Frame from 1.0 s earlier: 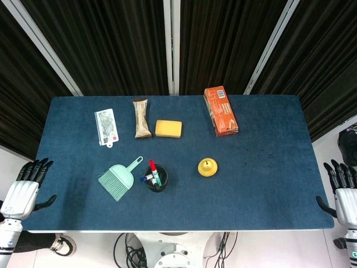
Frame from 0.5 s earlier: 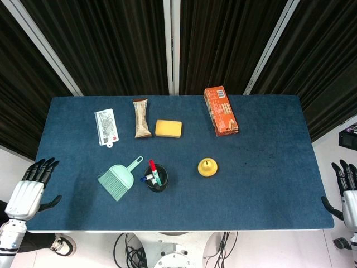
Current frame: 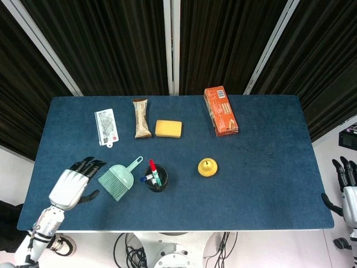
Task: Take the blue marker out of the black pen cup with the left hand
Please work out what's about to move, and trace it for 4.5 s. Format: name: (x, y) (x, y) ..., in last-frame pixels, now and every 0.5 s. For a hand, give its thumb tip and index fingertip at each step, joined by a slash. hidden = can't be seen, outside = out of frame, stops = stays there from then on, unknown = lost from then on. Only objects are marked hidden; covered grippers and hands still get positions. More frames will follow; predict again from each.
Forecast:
white marker with blue cap: (148, 178) (148, 178) (148, 178) (148, 178) (148, 179) (149, 177) (146, 171) (117, 151) (99, 150) (90, 159)
left robot hand: (98, 191)/(105, 163) (127, 189)/(136, 169) (137, 186)/(145, 168) (139, 185)/(148, 171) (142, 184)/(150, 172) (145, 181)/(151, 171) (138, 177)/(143, 168) (109, 159)/(110, 151) (92, 155)/(92, 150) (69, 161)/(62, 133)

